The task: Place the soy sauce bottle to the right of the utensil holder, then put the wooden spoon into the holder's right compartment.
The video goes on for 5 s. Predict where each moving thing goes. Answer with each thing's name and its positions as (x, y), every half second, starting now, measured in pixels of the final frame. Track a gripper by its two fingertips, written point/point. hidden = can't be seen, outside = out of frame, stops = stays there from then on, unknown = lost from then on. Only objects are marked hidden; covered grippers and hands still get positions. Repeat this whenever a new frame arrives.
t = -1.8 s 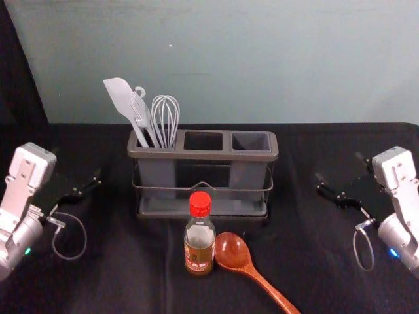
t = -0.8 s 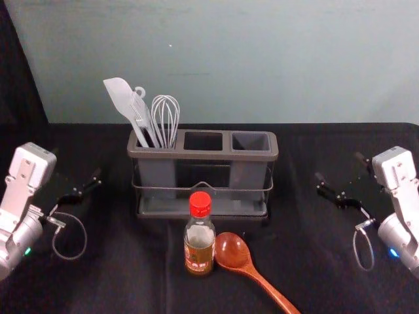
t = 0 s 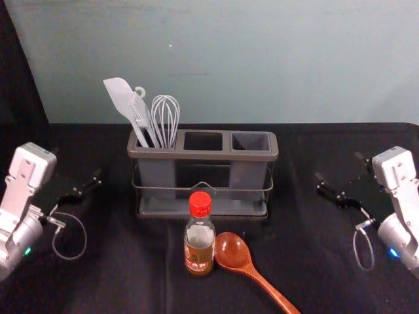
robot's right gripper: (318, 176)/(355, 156) (321, 172)/(358, 151) (327, 180)/(365, 157) (312, 214)/(343, 185) (251, 227)/(277, 192) (210, 233)/(235, 193) (188, 231)/(212, 191) (177, 225)/(202, 186) (179, 224)/(202, 186) (183, 215)/(197, 194) (186, 212)/(196, 197)

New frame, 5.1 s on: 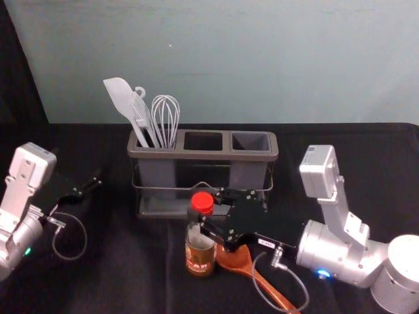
soy sauce bottle with red cap: (201, 237) (271, 228) (327, 213) (321, 185) (304, 175) (294, 172) (289, 172) stops
robot's right gripper: (189, 212)/(199, 196) (255, 211)/(266, 195) (327, 180)/(340, 169) (319, 152)/(332, 144) (301, 143)/(314, 135) (293, 138)/(305, 131) (288, 140)/(301, 132) (287, 141)/(301, 133) (280, 146)/(308, 128) (290, 141)/(323, 123) (302, 136)/(336, 116)

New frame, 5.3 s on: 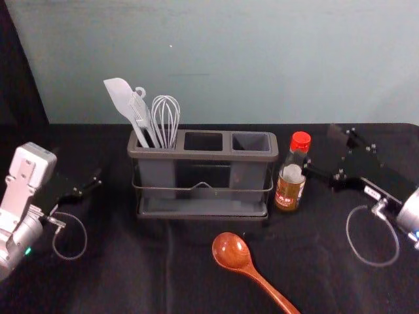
robot's right gripper: (296, 154)/(328, 129) (253, 206)/(281, 169) (226, 236)/(254, 202) (223, 266)/(251, 235) (220, 271)/(247, 239) (218, 269)/(245, 238) (216, 267)/(243, 237) (212, 266)/(238, 236) (212, 268)/(238, 238) stops

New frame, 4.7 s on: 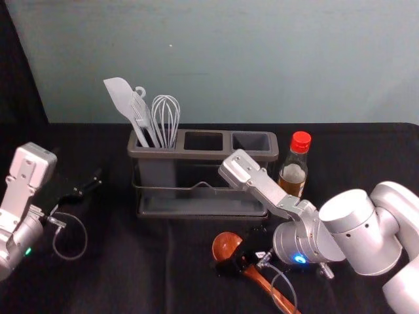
wooden spoon: (250, 270) (247, 267) (243, 264) (240, 225) (238, 178) (236, 131) (232, 96) (229, 75) (228, 76) (229, 78) (230, 81)
robot's right gripper: (213, 267)/(238, 239) (214, 265)/(236, 240) (207, 259)/(229, 233) (199, 239)/(223, 211) (193, 190)/(220, 157) (196, 114)/(227, 82) (198, 64)/(231, 36) (194, 52)/(227, 25) (195, 54)/(226, 29) (193, 56)/(223, 31) (192, 59)/(222, 34)

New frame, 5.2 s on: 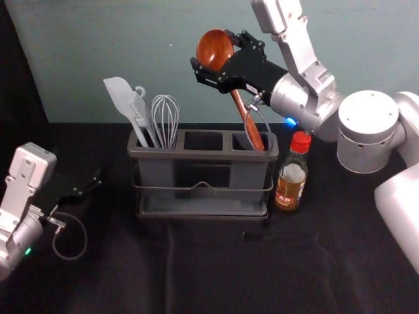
wooden spoon: (230, 82) (237, 92) (248, 101) (256, 118) (253, 128) (251, 137) (248, 143) (248, 145) (241, 143) stops
robot's right gripper: (194, 62)/(224, 36) (203, 68)/(233, 43) (217, 82)/(246, 53) (235, 104)/(262, 73) (232, 112)/(259, 83) (230, 119)/(257, 92) (228, 126)/(253, 100) (229, 127)/(254, 102) (227, 129)/(258, 100) (232, 130)/(265, 100) (269, 135)/(312, 106)

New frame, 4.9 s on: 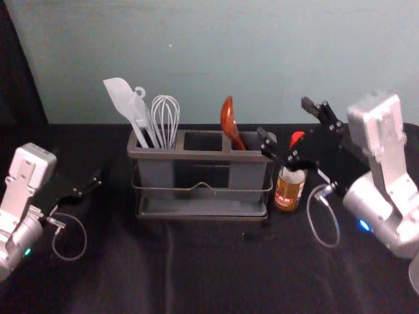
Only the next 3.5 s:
robot's right gripper: (262, 130)/(304, 101) (286, 160)/(331, 135) (301, 180)/(346, 164) (298, 188)/(342, 174) stops

